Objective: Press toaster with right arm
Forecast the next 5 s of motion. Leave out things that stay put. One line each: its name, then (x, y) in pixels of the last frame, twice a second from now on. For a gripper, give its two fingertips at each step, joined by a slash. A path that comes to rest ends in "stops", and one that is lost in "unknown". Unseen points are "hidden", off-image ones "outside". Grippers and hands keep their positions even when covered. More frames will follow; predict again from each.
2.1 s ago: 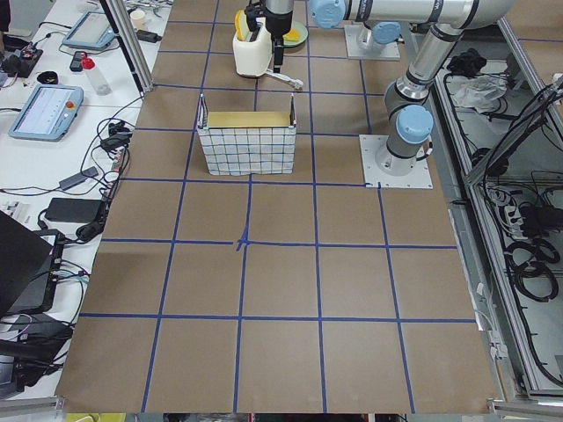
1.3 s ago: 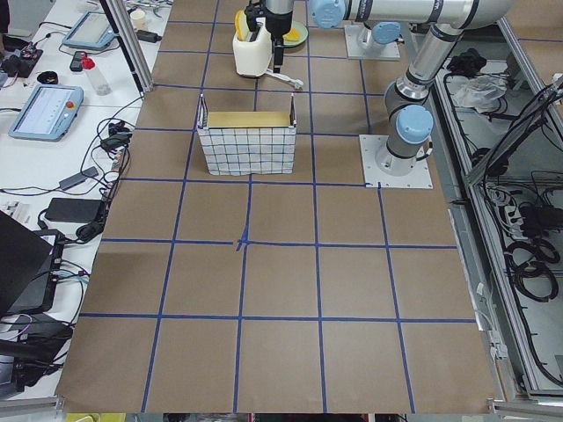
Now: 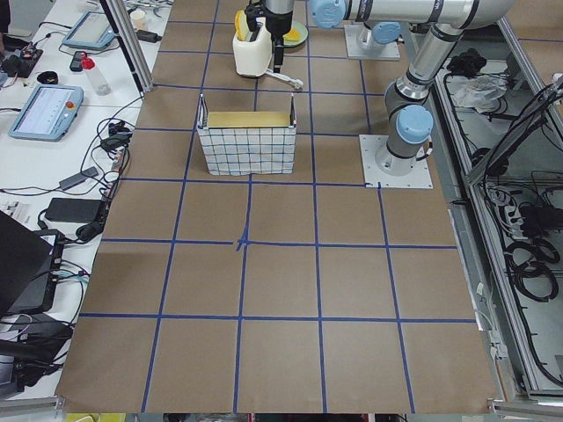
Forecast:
robot's right gripper: outside outside outside outside outside outside (257, 1)/(257, 1) (259, 8)/(259, 8) (262, 13)/(262, 13) stops

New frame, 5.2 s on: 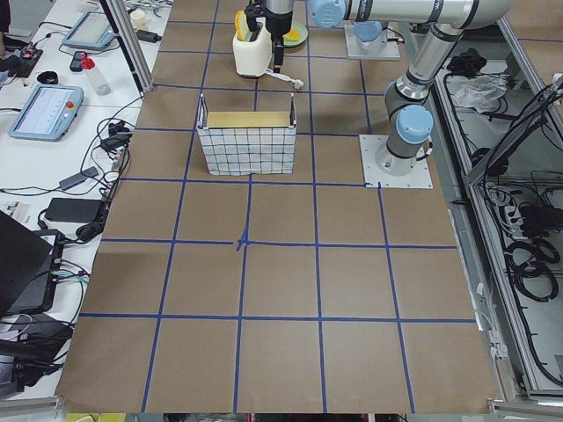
robot's right gripper: (261, 14)/(261, 14) (261, 16)/(261, 16) (262, 20)/(262, 20) (262, 24)/(262, 24) (261, 27)/(261, 27) (262, 28)/(262, 28) (261, 18)/(261, 18) outside outside outside outside

